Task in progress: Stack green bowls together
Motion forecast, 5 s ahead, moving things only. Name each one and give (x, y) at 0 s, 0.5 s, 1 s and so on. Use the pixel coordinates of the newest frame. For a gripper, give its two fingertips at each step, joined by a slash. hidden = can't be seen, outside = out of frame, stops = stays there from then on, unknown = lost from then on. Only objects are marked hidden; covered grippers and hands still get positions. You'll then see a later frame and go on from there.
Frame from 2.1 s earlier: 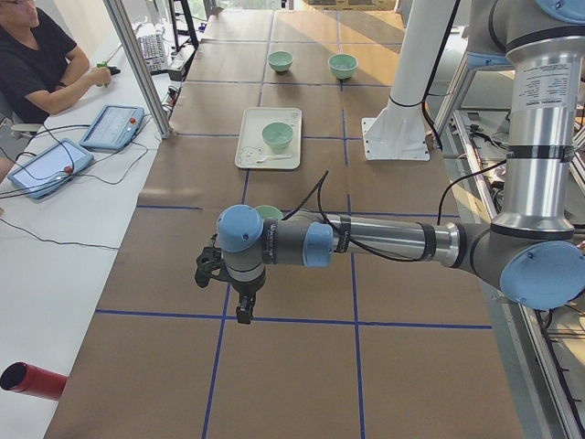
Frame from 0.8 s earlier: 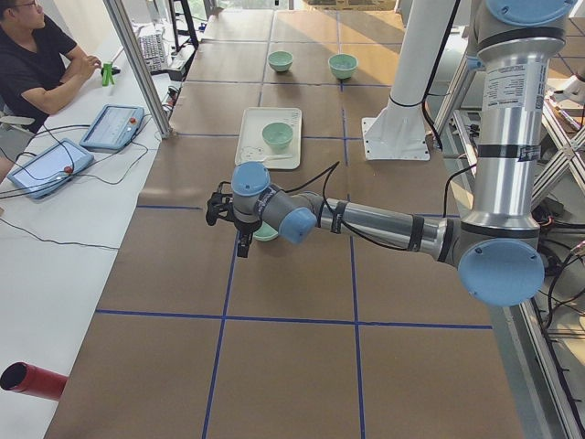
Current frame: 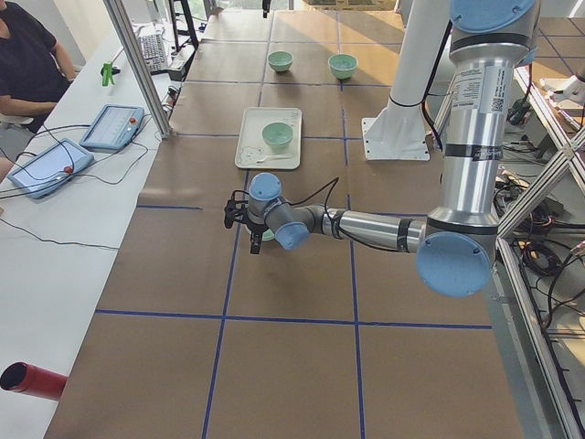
green bowl: (266, 222) (266, 218) (267, 214) (264, 202) (258, 180) (252, 159) (250, 143) (252, 138) (255, 133) (262, 132) (270, 132)
green bowl: (280, 61) (280, 61) (280, 61) (280, 61) (280, 61) (280, 61) (280, 61) (281, 60) (281, 59) (276, 52) (271, 46)
robot's left gripper: (254, 251)/(256, 228) (262, 248)/(264, 229) (266, 237)/(266, 234) (268, 214)/(268, 213) (256, 181)/(256, 180) (252, 164)/(251, 163) (258, 156)/(258, 155) (259, 151)/(259, 150) (263, 145)/(262, 144) (274, 140)/(274, 139) (284, 137)/(284, 137)
robot's right gripper: (266, 20)/(269, 15) (262, 29)/(265, 24) (261, 36)/(264, 31) (263, 46)/(265, 40) (267, 56)/(270, 49) (275, 56)/(277, 49) (280, 59)/(282, 52) (283, 61)/(284, 56) (283, 54)/(283, 54) (275, 43)/(275, 42) (270, 41)/(270, 40)

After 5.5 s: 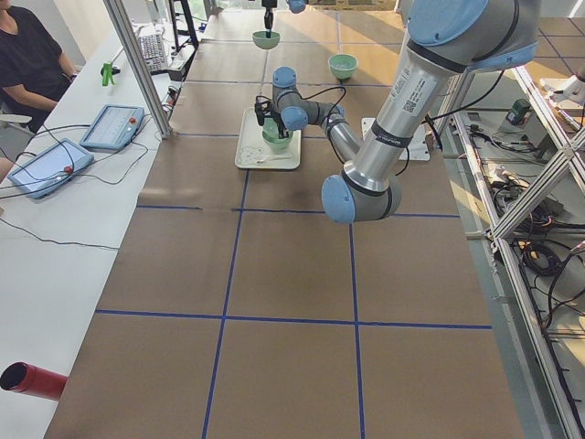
green bowl: (266, 39) (264, 39) (262, 45) (261, 68) (271, 95) hidden hidden hidden hidden hidden (277, 127)
robot's left gripper: (281, 139)/(281, 138) (280, 143)/(279, 136) (272, 145)/(269, 127) (259, 151)/(258, 133) (249, 165)/(251, 146) (248, 169)/(250, 151) (249, 171)/(250, 152) (249, 173)/(251, 154) (249, 173)/(250, 154) (245, 175)/(247, 156) (236, 190)/(241, 170)
robot's right gripper: (270, 40)/(270, 40) (269, 39)/(269, 39) (265, 43)/(265, 43) (263, 71)/(263, 71) (271, 100)/(271, 99) (277, 110)/(277, 110) (276, 117)/(276, 117) (276, 119)/(276, 118) (273, 118)/(274, 112) (266, 99)/(267, 92) (265, 72)/(264, 64)

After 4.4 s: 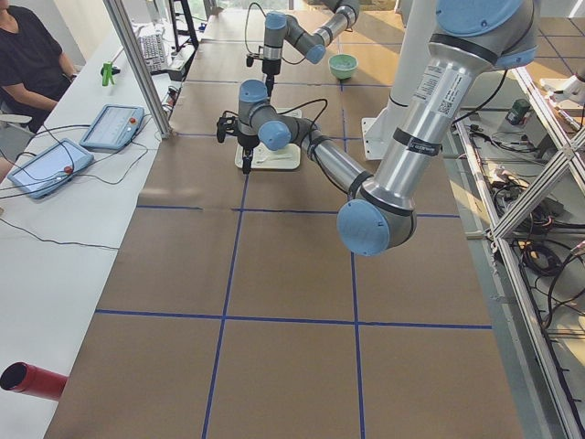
robot's left gripper: (246, 173)/(248, 154) (239, 184)/(243, 164) (231, 222)/(239, 200) (232, 275)/(242, 248) (243, 299)/(251, 269) (252, 311)/(258, 279) stops
robot's right gripper: (268, 106)/(269, 99) (264, 79)/(264, 72) (270, 53)/(267, 45) (281, 30)/(277, 23) (289, 21)/(286, 15) (289, 20)/(287, 13) (287, 14)/(287, 9) (289, 7)/(290, 2) stops

